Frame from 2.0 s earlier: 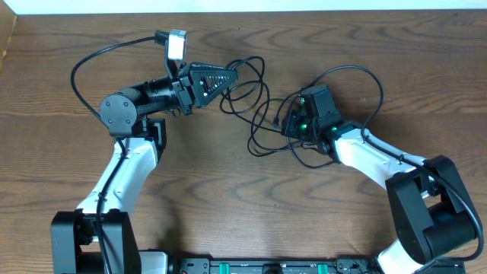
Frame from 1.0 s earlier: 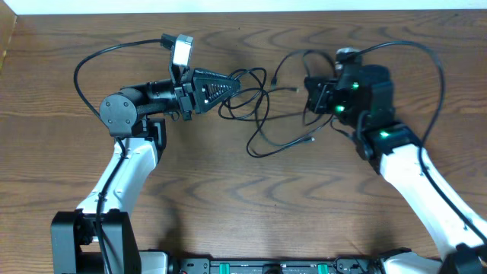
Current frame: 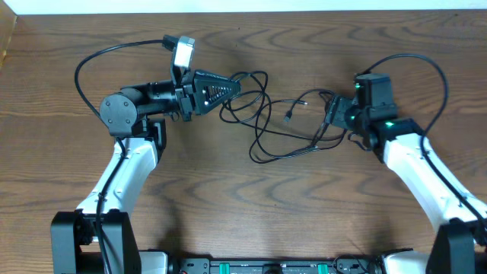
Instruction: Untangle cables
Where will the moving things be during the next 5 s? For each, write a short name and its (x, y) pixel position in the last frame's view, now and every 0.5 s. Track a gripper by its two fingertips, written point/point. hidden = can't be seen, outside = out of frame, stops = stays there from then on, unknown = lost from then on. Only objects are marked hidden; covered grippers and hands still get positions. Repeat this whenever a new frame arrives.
long coiled black cable: (267, 118) (262, 118) (258, 124) (253, 134) (253, 144) (253, 152) (260, 145) (267, 147) (270, 151) (269, 156) (263, 157)
short black cable: (318, 119) (312, 121) (308, 121) (297, 122) (292, 122) (291, 123) (283, 93) (294, 94) (304, 109) (307, 126) (299, 129)
robot's left gripper: (239, 87)/(239, 89) (234, 70)/(235, 70) (233, 75)/(234, 74) (222, 93)/(224, 91) (225, 125)/(225, 125) (231, 142)/(232, 141) (233, 148)/(234, 148) (218, 162)/(220, 162) (193, 166)/(212, 161) (210, 129)/(237, 120) (247, 112)/(256, 92)
robot's right gripper: (327, 105)/(350, 112) (329, 96)/(362, 104) (311, 114)/(343, 120) (296, 119)/(329, 122) (266, 122)/(297, 122) (271, 123)/(271, 123) (313, 41)/(313, 41) (336, 40)/(336, 40) (365, 42)/(365, 42) (306, 98)/(306, 98) (296, 105)/(296, 105)

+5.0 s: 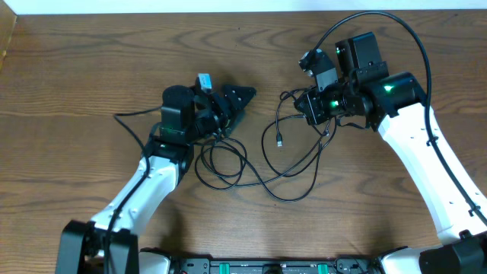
long coiled black cable: (263, 157) (262, 157) (258, 158) (256, 159) (255, 161) (255, 159) (255, 158) (258, 156) (261, 155) (331, 148) (326, 148)
short black cable: (299, 129) (294, 129) (288, 132) (284, 134) (281, 136) (280, 133) (274, 129) (277, 124) (280, 118) (288, 88) (288, 91)
robot's left gripper: (247, 112)/(256, 92) (261, 127)/(259, 96) (264, 113)/(260, 86) (264, 111)/(260, 88) (263, 105)/(262, 95) (263, 101)/(262, 99) (262, 101)/(263, 100) (274, 100)/(274, 100) (257, 101)/(257, 101) (203, 85)/(203, 85) (216, 89)/(216, 89)
robot's right gripper: (296, 105)/(296, 105) (286, 111)/(286, 111) (274, 117)/(274, 117) (273, 118)/(273, 118) (275, 119)/(275, 119) (276, 119)/(276, 119) (278, 115)/(296, 108) (301, 105)/(319, 104) (328, 116)/(342, 117) (365, 113)/(379, 117) (334, 109)/(345, 111)

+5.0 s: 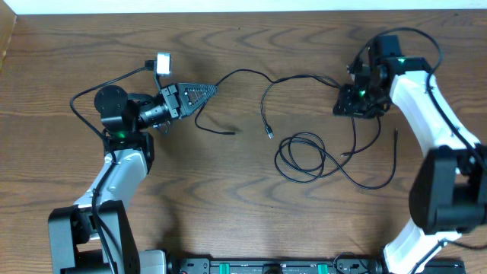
short black cable: (288, 91) (306, 101) (306, 101) (305, 100) (303, 97) (301, 97) stops
robot's left gripper: (216, 89)/(216, 89) (241, 108)/(241, 108) (241, 110)/(241, 110) (241, 110)/(241, 110) (242, 112)/(241, 113) (235, 99)/(235, 99) (234, 96)/(234, 96) (234, 96)/(234, 96) (235, 98)/(235, 99) (237, 109)/(237, 110) (231, 104)/(231, 105)
robot's right gripper: (334, 109)/(345, 111) (329, 89)/(337, 94) (340, 80)/(346, 90) (333, 78)/(335, 85) (345, 68)/(345, 68) (378, 68)/(385, 73) (333, 81)/(352, 93) (324, 68)/(333, 82) (330, 64)/(338, 77) (342, 64)/(346, 70) (361, 80)/(361, 81)

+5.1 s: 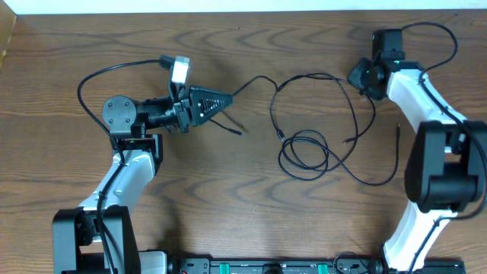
short black cable: (298, 94) (294, 86) (295, 88) (306, 113) (303, 124) (302, 128) (302, 128) (302, 128) (302, 128) (296, 124) (286, 117)
robot's left gripper: (230, 99)/(230, 99) (225, 83)/(226, 83) (228, 89)/(228, 89) (272, 133)/(272, 133) (274, 163)/(275, 163) (279, 168)/(280, 168) (280, 168)/(280, 168) (283, 172)/(284, 172) stops
robot's right gripper: (354, 79)/(359, 82) (298, 77)/(312, 86) (288, 78)/(300, 86) (305, 76)/(320, 84) (291, 75)/(306, 81) (267, 92)/(280, 95) (266, 97)/(280, 99) (265, 92)/(277, 94) (267, 95)/(279, 97) (268, 97)/(270, 98) (259, 95)/(259, 95)

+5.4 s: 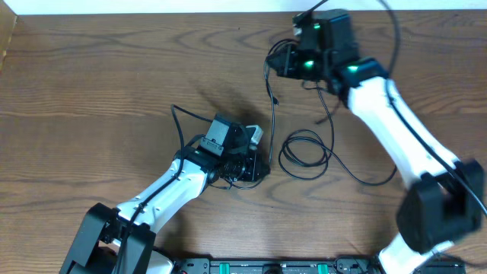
long coiled black cable: (320, 137) (325, 142) (329, 146) (330, 145) (330, 142) (330, 142) (330, 142) (329, 142) (326, 142) (325, 135) (372, 127)
short black cable: (278, 111) (275, 100) (282, 88) (300, 86) (303, 107) (289, 97) (280, 100) (278, 101) (275, 100) (275, 101) (278, 103)
robot's left gripper: (269, 171)/(270, 171) (230, 146)/(232, 146) (222, 118)/(223, 118) (274, 117)/(274, 117) (275, 137)/(275, 138) (244, 115)/(244, 115) (218, 118)/(219, 117) (216, 123)/(217, 122) stops
robot's right gripper: (271, 60)/(271, 60) (318, 96)/(318, 96) (331, 105)/(331, 105) (302, 90)/(311, 91) (333, 74)/(357, 80) (349, 84)/(376, 92) (351, 106)/(369, 111) (347, 115)/(354, 117) (347, 115)/(347, 115) (351, 106)/(351, 106) (426, 89)/(426, 89)

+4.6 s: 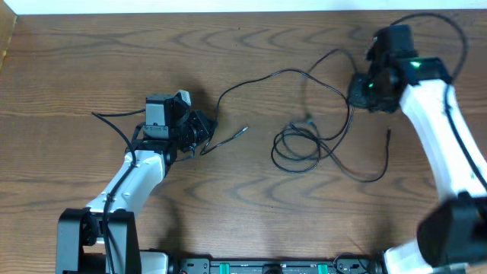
long coiled black cable: (325, 133) (384, 134) (448, 169) (446, 171) (444, 172) (442, 172) (424, 166) (406, 161) (389, 156) (386, 154) (384, 152)
short black cable: (275, 101) (277, 103) (270, 106) (268, 108) stops
robot's left gripper: (215, 123)/(216, 122) (215, 122)/(216, 122) (196, 119)/(196, 118) (197, 127)/(198, 126) (198, 130)/(198, 129) (198, 130)/(199, 129) (198, 130)/(199, 129) (198, 133)/(199, 132) (197, 136)/(200, 132) stops
robot's right gripper: (355, 99)/(355, 99) (443, 91)/(443, 91) (446, 95)/(446, 95) (419, 112)/(440, 126) (430, 127)/(461, 153) (430, 136)/(450, 155) (379, 123)/(379, 123) (363, 126)/(378, 133) (402, 129)/(436, 152) (433, 126)/(463, 151) (413, 128)/(413, 128)

